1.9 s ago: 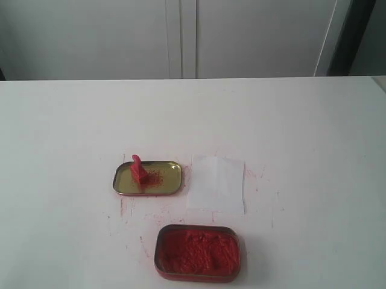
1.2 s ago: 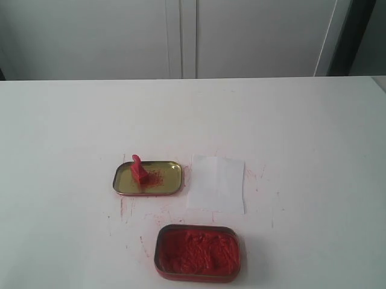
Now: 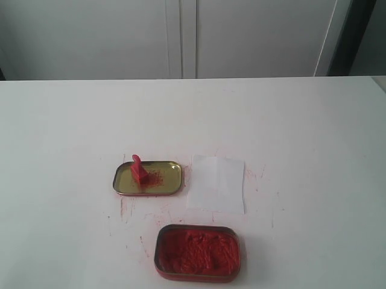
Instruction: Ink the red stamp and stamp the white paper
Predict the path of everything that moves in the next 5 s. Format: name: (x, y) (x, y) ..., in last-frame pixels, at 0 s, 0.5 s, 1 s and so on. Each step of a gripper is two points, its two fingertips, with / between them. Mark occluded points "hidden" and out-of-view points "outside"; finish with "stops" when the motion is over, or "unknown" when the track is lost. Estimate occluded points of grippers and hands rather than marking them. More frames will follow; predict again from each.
robot's right gripper: outside outside outside outside outside (363, 144)/(363, 144) (335, 160)/(335, 160) (270, 156)/(270, 156) (204, 157)/(204, 157) (173, 157)/(173, 157) (142, 155)/(142, 155)

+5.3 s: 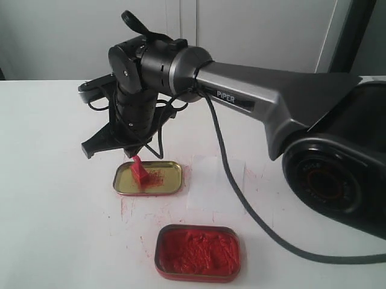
red stamp: (139, 170) (139, 170) (140, 171) (141, 172) (142, 172) (145, 166) (163, 183) (181, 201) (190, 233) (195, 245) (195, 245)
robot's right gripper: (130, 156)/(131, 156) (127, 165)/(142, 156) (128, 172)/(143, 163) (132, 176)/(143, 169) (133, 175)/(143, 169) (135, 172)/(147, 165) (146, 180)/(159, 174) (169, 200)/(182, 192) (179, 247)/(192, 236) (178, 256)/(191, 245) (174, 251)/(187, 241)

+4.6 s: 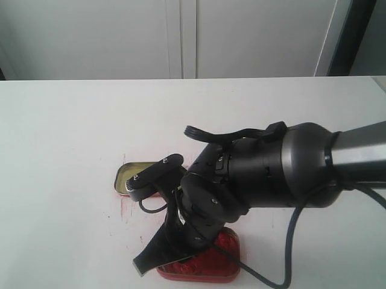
red stamp: (195, 246) (194, 244) (193, 243) (192, 246) (192, 246) (194, 243) (194, 237) (195, 235) (196, 232) (200, 219) (213, 176)
robot's right gripper: (177, 254)/(190, 244) (172, 249)/(185, 239) (174, 250)/(186, 240) (176, 259)/(188, 248) (175, 259)/(187, 248) (172, 248)/(185, 237) (169, 237)/(182, 227) (172, 234)/(184, 222) (171, 230)/(182, 218) (174, 225)/(186, 213) (200, 180)/(212, 173)

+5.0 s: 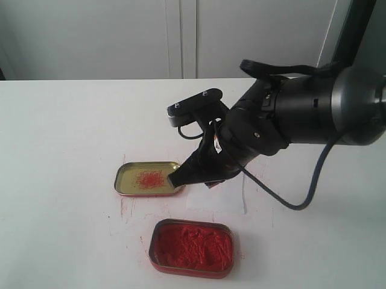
red stamp: (213, 176) (216, 173) (218, 174) (224, 175) (220, 178) (218, 177) (217, 177) (218, 182) (219, 179) stops
white paper: (217, 184) (217, 184) (217, 184) (217, 184) (217, 184) (217, 184) (217, 184) (217, 184) (217, 184) (214, 180) (213, 177)
robot's right gripper: (200, 180)/(212, 173) (198, 167)/(211, 161) (208, 175)/(220, 170) (215, 176)/(228, 172) (210, 179)/(223, 177) (208, 177)/(221, 174) (208, 181)/(220, 179) (208, 182)/(220, 179) (211, 177)/(223, 174) (210, 191)/(222, 188) (210, 192)/(221, 189)

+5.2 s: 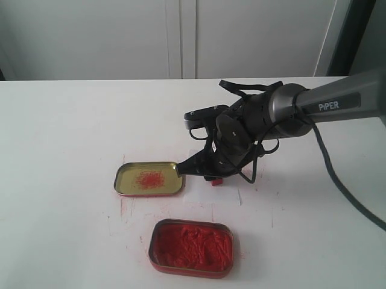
red stamp: (217, 177) (217, 178) (224, 188) (217, 180) (210, 172) (203, 164) (199, 156) (196, 148) (197, 141) (198, 144) (204, 146)
white paper: (213, 177) (213, 177) (220, 192) (215, 191) (209, 190) (206, 190) stops
robot's right gripper: (209, 192)/(221, 189) (208, 186)/(219, 183) (213, 190)/(226, 188) (204, 194)/(217, 191) (199, 177)/(212, 175) (191, 169)/(205, 168) (183, 159)/(196, 158) (180, 149)/(192, 152) (177, 136)/(186, 142) (181, 139)/(189, 145) (186, 140)/(194, 146)

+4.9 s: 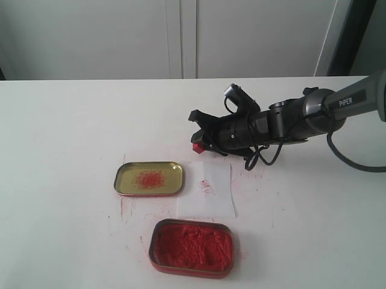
red stamp: (204, 146) (206, 147) (207, 148) (209, 146) (211, 147) (213, 148) stops
robot's right gripper: (186, 140)/(194, 146) (189, 141)/(198, 147) (190, 141)/(201, 149) (197, 135)/(208, 144) (207, 141)/(219, 150) (214, 135)/(224, 139) (232, 154)/(233, 154) (304, 168)/(304, 168) (355, 166)/(355, 166) outside outside

